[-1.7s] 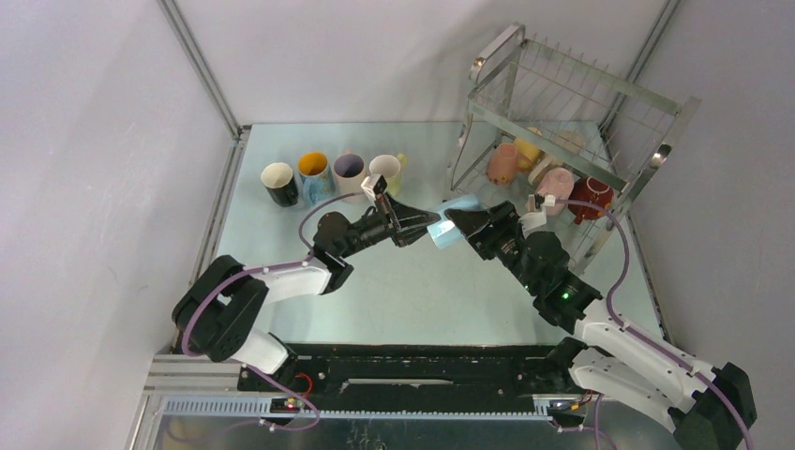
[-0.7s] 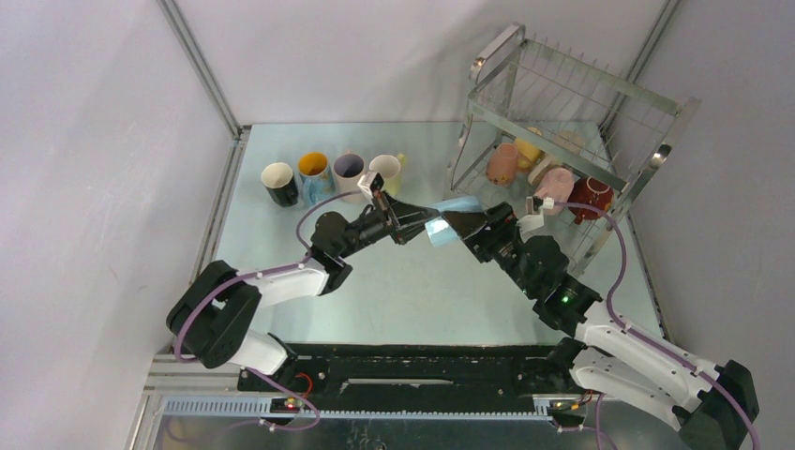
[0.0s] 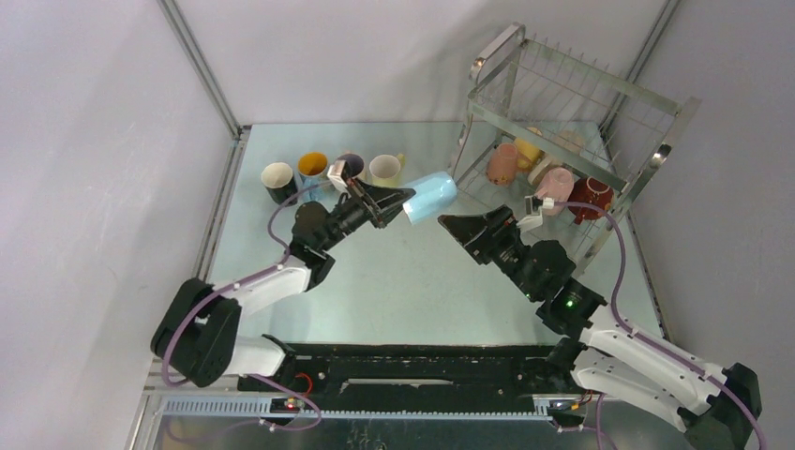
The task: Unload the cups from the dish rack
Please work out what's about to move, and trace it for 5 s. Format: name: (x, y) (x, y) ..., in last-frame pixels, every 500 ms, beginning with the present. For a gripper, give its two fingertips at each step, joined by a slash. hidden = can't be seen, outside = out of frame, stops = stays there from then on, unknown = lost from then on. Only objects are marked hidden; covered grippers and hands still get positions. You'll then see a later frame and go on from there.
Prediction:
light blue mug: (430, 196) (391, 214) (350, 225) (308, 230) (286, 228) (276, 225) stops
robot's left gripper: (413, 190)/(413, 190) (387, 209)/(387, 209) (353, 225)/(353, 225) (321, 222)/(321, 222) (292, 230)/(292, 230) (287, 217)/(287, 217) (281, 215)/(291, 210) (278, 213)/(293, 206) (276, 208)/(294, 199) (283, 213)/(300, 204) (288, 212)/(305, 203)
robot's right gripper: (441, 218)/(451, 229) (442, 225)/(459, 232) (442, 228)/(463, 234) (436, 236)/(460, 239) (434, 244)/(461, 243) (438, 248)/(466, 246) (438, 249)/(465, 247) (438, 252)/(467, 249) stops

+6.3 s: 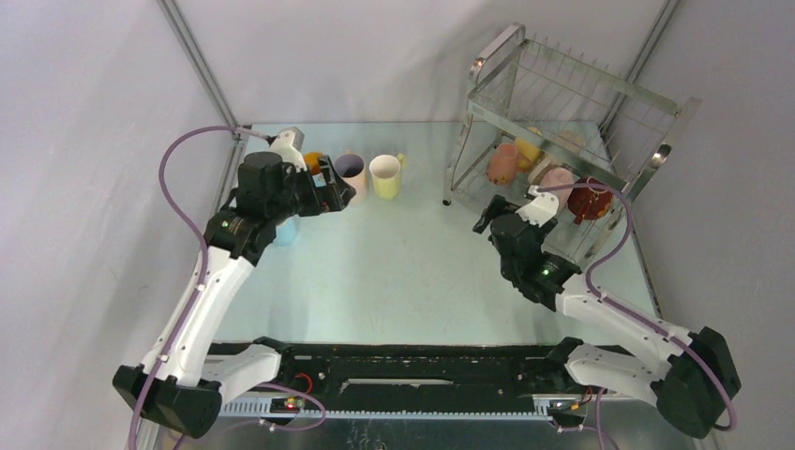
robot's left gripper: (321, 195)/(354, 190) (329, 198)/(360, 198) (331, 201)/(363, 201) (333, 202)/(364, 203) (336, 203)/(367, 204) stops
robot's right gripper: (488, 211)/(522, 225) (507, 199)/(535, 213) (513, 189)/(537, 201) (513, 184)/(533, 195) (514, 192)/(535, 204) (518, 197)/(539, 209) (523, 199)/(544, 211) (529, 199)/(547, 210) (537, 203)/(549, 210) (545, 206)/(546, 206) (526, 206)/(527, 207)

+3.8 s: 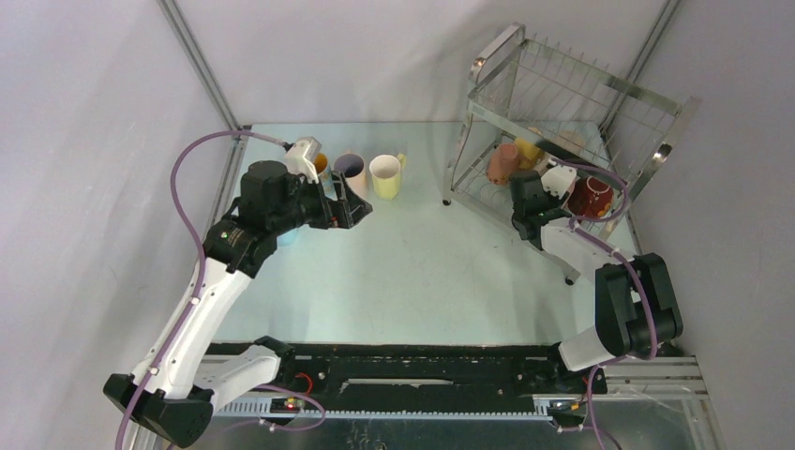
light pink mug: (560, 191) (560, 191) (552, 189) (537, 189) (536, 189) (535, 189) (529, 190) (527, 186) (514, 184) (477, 194) (446, 194)
robot's left gripper: (340, 205)/(370, 207) (341, 205)/(371, 207) (341, 205)/(371, 206) (340, 205)/(370, 206) (340, 205)/(370, 207) (342, 208)/(371, 209) (344, 211)/(373, 212) (351, 215)/(379, 214) (365, 216)/(387, 208) (388, 216)/(401, 201) (405, 214)/(406, 193)
robot's right gripper: (534, 202)/(548, 210) (544, 205)/(547, 206) (534, 206)/(535, 206) (521, 206)/(523, 207) (518, 207)/(528, 212) (521, 209)/(521, 209) (513, 214)/(513, 214) (516, 205)/(516, 205) (510, 208)/(510, 208) (471, 220)/(471, 220) (442, 219)/(442, 219)

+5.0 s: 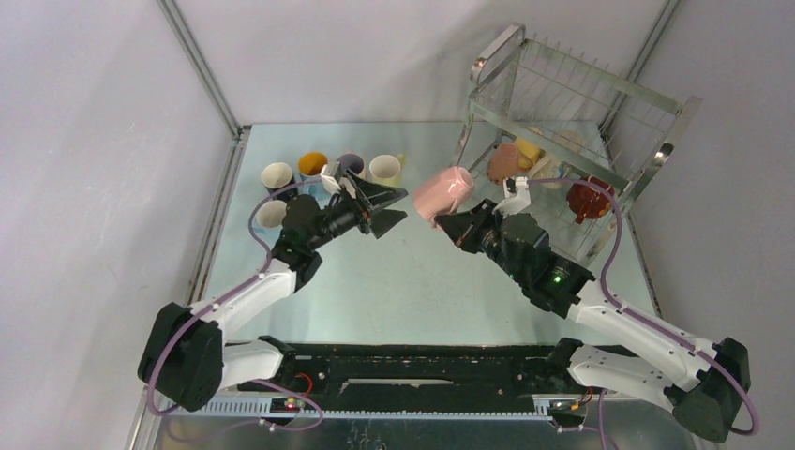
light pink mug: (443, 194) (427, 195) (423, 196) (425, 198) (424, 200) (390, 213) (333, 233) (320, 218) (314, 215) stops
robot's left gripper: (406, 213)/(406, 192) (414, 198)/(405, 181) (414, 192)/(410, 186) (414, 190)/(413, 190) (417, 193)/(416, 192) (394, 208)/(394, 208) (347, 229)/(348, 229) (334, 212)/(334, 212) (329, 210)/(329, 210) (327, 215)/(328, 215) (323, 212)/(332, 211)
robot's right gripper: (441, 219)/(441, 219) (428, 220)/(428, 220) (424, 220)/(424, 220) (425, 222)/(425, 222) (424, 222)/(434, 227) (447, 232)/(466, 237) (454, 243)/(479, 246) stops

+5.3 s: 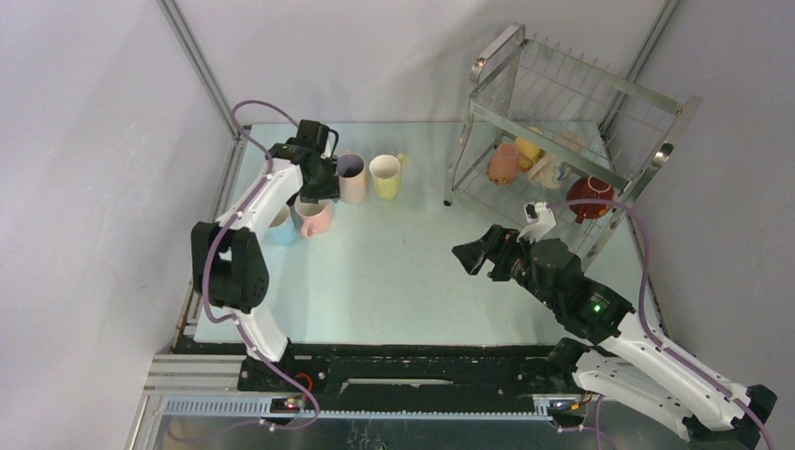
robot's left gripper: (318, 201)/(335, 200) (320, 192)/(352, 188) (346, 199)/(378, 199) (355, 214)/(383, 218) (351, 222)/(378, 229) (352, 228)/(377, 236) (354, 230)/(380, 238) (358, 231)/(383, 238) stops
robot's right gripper: (456, 248)/(484, 250) (462, 242)/(491, 246) (483, 227)/(514, 237) (498, 202)/(529, 217) (491, 175)/(523, 188) (485, 155)/(517, 164) (488, 152)/(519, 161) (494, 145)/(523, 157) (499, 146)/(523, 156) (487, 148)/(511, 153) (488, 157)/(512, 162)

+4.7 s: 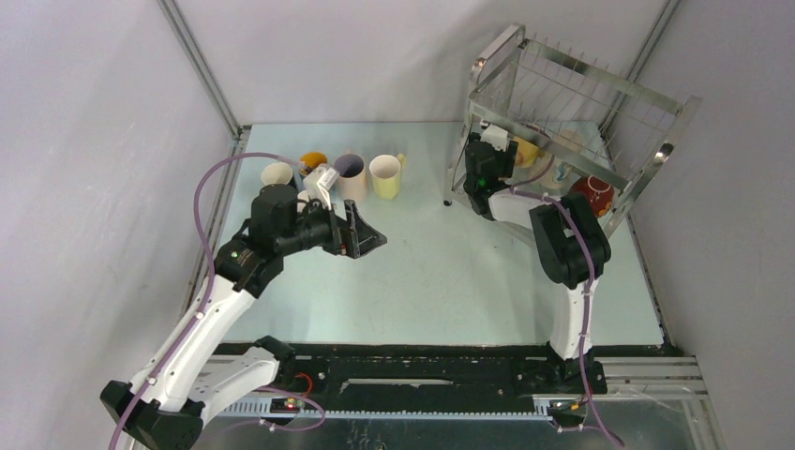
salmon mug: hidden hidden hidden hidden hidden hidden hidden hidden hidden (466, 200) (450, 206)
robot's left gripper: (360, 231)/(385, 238) (363, 231)/(387, 238) (363, 232)/(387, 240) (363, 232)/(387, 240) (364, 233)/(388, 240) (364, 233)/(388, 240) (365, 234)/(389, 241) (366, 235)/(390, 242) (366, 228)/(390, 233) (376, 224)/(398, 223) (389, 213)/(406, 210)
robot's right gripper: (487, 149)/(510, 154) (487, 163)/(511, 170) (485, 169)/(509, 178) (484, 166)/(514, 177) (486, 164)/(514, 175) (486, 168)/(510, 175) (482, 174)/(507, 181) (482, 173)/(507, 180) (481, 167)/(507, 176) (464, 177)/(489, 186) (443, 184)/(464, 194)

